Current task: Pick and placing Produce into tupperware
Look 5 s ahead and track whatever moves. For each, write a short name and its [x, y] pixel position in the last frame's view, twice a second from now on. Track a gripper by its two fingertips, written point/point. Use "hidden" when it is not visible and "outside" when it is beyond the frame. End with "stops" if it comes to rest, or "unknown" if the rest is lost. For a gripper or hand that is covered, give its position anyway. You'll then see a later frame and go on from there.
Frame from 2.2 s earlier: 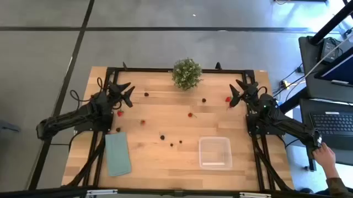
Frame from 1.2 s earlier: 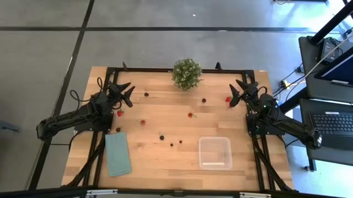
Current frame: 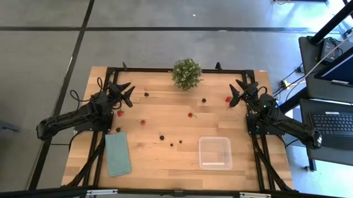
robot's right gripper: [230, 85]/[236, 80] [230, 85]/[236, 80] [230, 85]/[236, 80] [230, 85]/[236, 80] [230, 85]/[235, 80] [230, 85]/[235, 82] [227, 88]/[231, 84] [229, 91]/[233, 88] [222, 85]/[226, 78] [224, 88]/[230, 84] [223, 100]/[230, 98]

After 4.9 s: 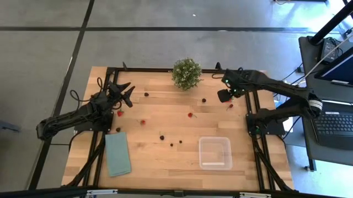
robot's right gripper: [225, 97]/[232, 95] [224, 107]/[230, 106] [226, 105]/[233, 103] [227, 103]/[234, 102] [227, 103]/[235, 102] [226, 107]/[233, 107] [227, 107]/[232, 107] [229, 107]/[230, 107] [210, 106]/[211, 105] [210, 129]/[211, 127] [212, 148]/[213, 146]

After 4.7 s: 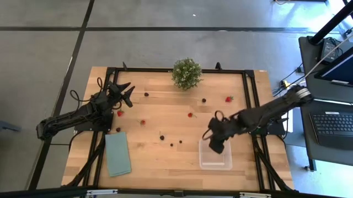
robot's right gripper: [212, 141]/[213, 140] [211, 150]/[212, 149] [210, 153]/[211, 150] [212, 148]/[215, 140] [221, 109]/[228, 106] [227, 97]/[234, 94] [224, 94]/[233, 91] [224, 94]/[234, 92] [225, 98]/[234, 95] [223, 100]/[232, 98] [221, 100]/[230, 98]

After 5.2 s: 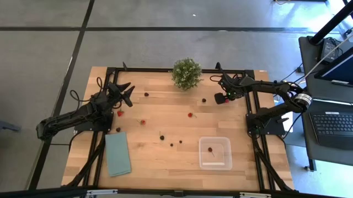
red strawberry: [228, 100] [227, 100] [227, 100] [227, 100] hidden hidden hidden [215, 130] hidden hidden hidden
robot's right gripper: [221, 100]/[230, 98] [222, 101]/[231, 98] [221, 103]/[229, 101] [222, 103]/[228, 101] [223, 103]/[227, 102] [224, 103]/[228, 102] [217, 98]/[220, 96] [213, 121]/[214, 118] [216, 150]/[217, 145] [211, 154]/[212, 149] [211, 154]/[212, 149]

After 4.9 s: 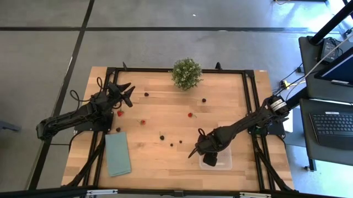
robot's right gripper: [211, 154]/[212, 149] [211, 158]/[213, 149] [203, 128]/[208, 117] [203, 95]/[209, 86] [203, 93]/[210, 87] [202, 96]/[209, 92] [200, 103]/[207, 99] [200, 103]/[205, 99] [201, 104]/[205, 101] [203, 104]/[206, 102] [205, 103]/[208, 100]

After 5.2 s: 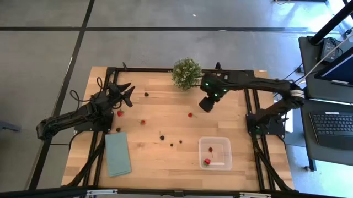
robot's right gripper: [204, 106]/[206, 104] [210, 137]/[211, 133] [212, 153]/[213, 149] [211, 155]/[213, 151] [212, 157]/[214, 152] [205, 146]/[208, 138] [188, 119]/[189, 110] [191, 115]/[192, 107] [193, 120]/[194, 113] stops

